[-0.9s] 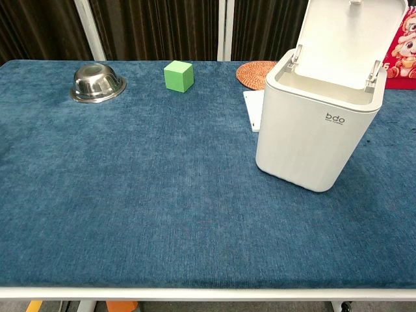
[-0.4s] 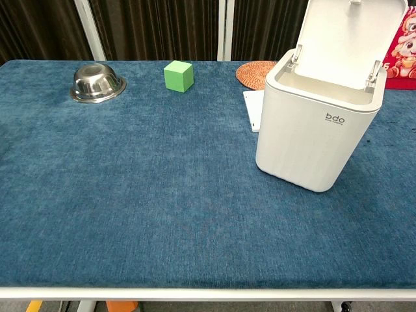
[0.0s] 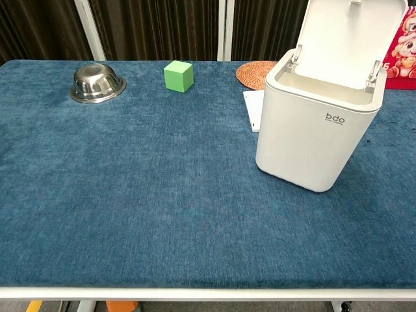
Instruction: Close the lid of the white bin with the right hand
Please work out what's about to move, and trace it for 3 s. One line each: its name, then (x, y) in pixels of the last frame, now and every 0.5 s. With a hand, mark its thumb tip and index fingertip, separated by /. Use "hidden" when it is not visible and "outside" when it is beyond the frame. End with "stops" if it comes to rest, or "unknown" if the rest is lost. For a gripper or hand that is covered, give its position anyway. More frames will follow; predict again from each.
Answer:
white bin lid: (350, 38) (350, 38) (350, 38) (348, 38) (338, 49) (326, 77) (323, 76)
right black robot hand: outside outside outside (415, 82)/(395, 42) (415, 97)/(365, 57) (415, 115)/(339, 77) (415, 122)/(336, 79)

